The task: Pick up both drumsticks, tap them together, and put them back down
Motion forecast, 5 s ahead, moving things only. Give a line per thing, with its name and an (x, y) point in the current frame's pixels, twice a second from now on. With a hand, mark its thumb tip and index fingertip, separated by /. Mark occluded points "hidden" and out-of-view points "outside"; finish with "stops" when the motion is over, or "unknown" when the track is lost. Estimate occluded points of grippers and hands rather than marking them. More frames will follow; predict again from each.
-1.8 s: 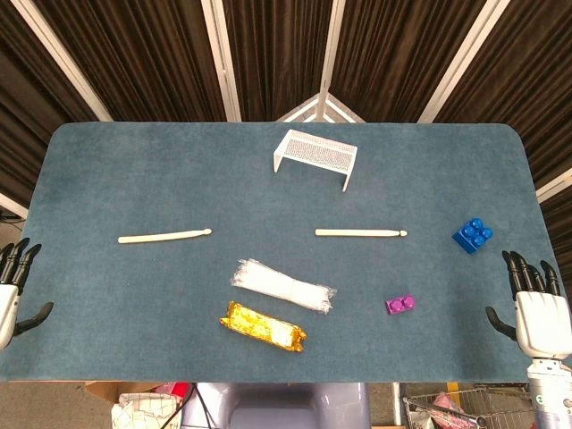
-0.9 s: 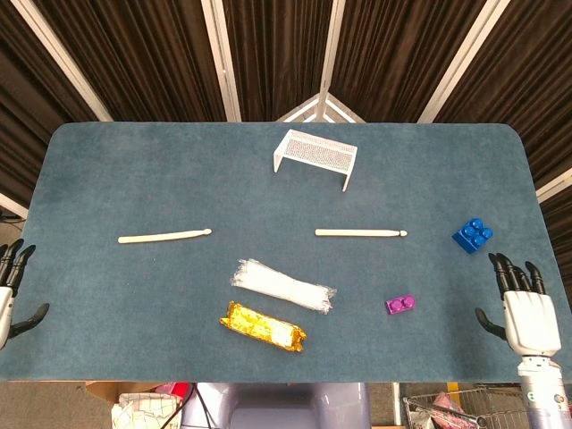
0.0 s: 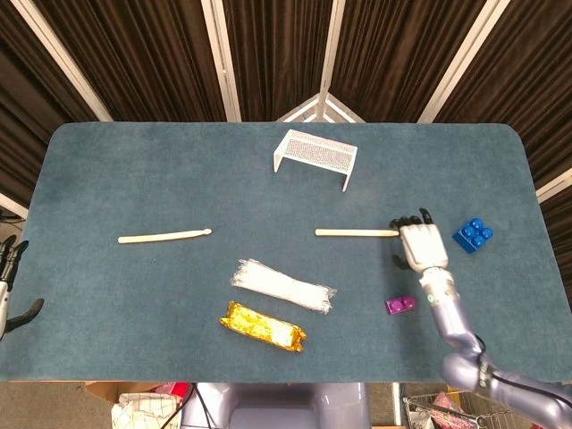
wooden drumstick: (361, 232) (361, 232) (359, 232) (357, 233) (356, 232) (353, 227) (344, 218) (355, 206) (368, 206) (373, 201) (377, 197)
left robot hand: (41, 299)/(27, 241) (43, 298)/(30, 240) (42, 297)/(30, 240) (42, 297)/(31, 240) (43, 297)/(31, 239) (44, 296)/(33, 239) (45, 294)/(35, 237) (39, 287)/(30, 232) (63, 270)/(58, 226) (97, 251)/(95, 218) (126, 243)/(127, 219)
right robot hand: (394, 256)/(391, 224) (381, 245)/(376, 222) (373, 243)/(368, 222) (366, 241)/(362, 222) (366, 241)/(362, 223) (363, 237)/(359, 219) (352, 228)/(351, 212) (361, 216)/(360, 200) (373, 215)/(373, 200) (378, 210)/(378, 196) (382, 206)/(383, 192)

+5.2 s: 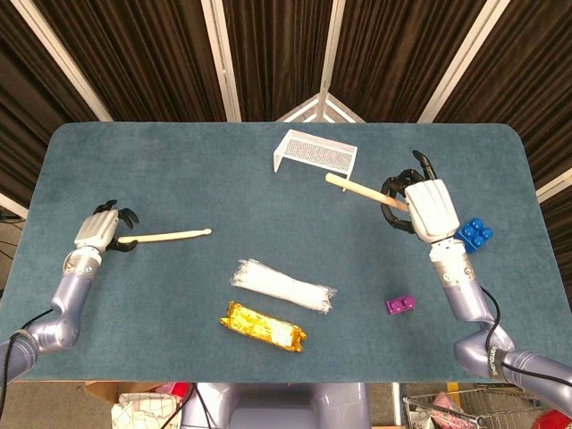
wooden drumstick: (164, 237) (164, 237) (165, 237) (162, 234) (161, 232) (161, 219) (185, 211) (214, 212) (236, 204) (256, 204) (266, 198)
wooden drumstick: (378, 197) (381, 198) (384, 196) (382, 199) (384, 200) (383, 194) (344, 174) (334, 172) (324, 179) (317, 185) (315, 190)
left robot hand: (136, 242)/(138, 222) (146, 245)/(147, 227) (149, 248)/(150, 233) (149, 248)/(150, 234) (149, 245)/(149, 231) (146, 234)/(146, 219) (168, 224)/(170, 207) (198, 223)/(199, 207) (222, 217)/(222, 200) (243, 215)/(242, 200) (251, 210)/(250, 195)
right robot hand: (383, 206)/(384, 191) (385, 206)/(386, 192) (389, 206)/(390, 191) (387, 208)/(388, 194) (388, 209)/(389, 194) (386, 203)/(388, 189) (350, 184)/(350, 168) (341, 182)/(341, 166) (332, 189)/(332, 173) (327, 194)/(326, 178) (324, 199)/(324, 183)

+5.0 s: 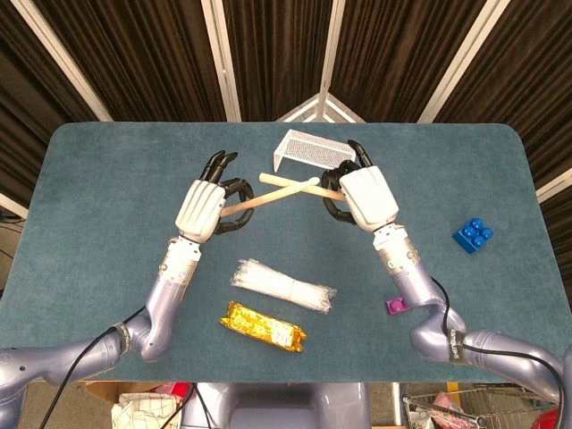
wooden drumstick: (266, 198) (267, 206) (214, 223) (177, 225) (170, 237) (173, 243) stops
wooden drumstick: (315, 190) (321, 190) (344, 198) (349, 220) (346, 234) (345, 235) (352, 239) stops
left robot hand: (251, 210)/(250, 195) (252, 217)/(252, 203) (195, 231)/(198, 216) (158, 233)/(162, 218) (153, 243)/(158, 229) (155, 249)/(164, 228) (150, 249)/(167, 212) (141, 253)/(153, 199) (66, 293)/(73, 234) (56, 316)/(62, 257) (26, 311)/(15, 253)
right robot hand: (324, 199)/(324, 183) (330, 199)/(329, 183) (355, 206)/(353, 190) (360, 227)/(356, 212) (357, 241)/(351, 225) (358, 242)/(350, 223) (369, 243)/(358, 218) (386, 233)/(379, 184) (428, 243)/(433, 189) (472, 299)/(476, 245) (489, 311)/(488, 256)

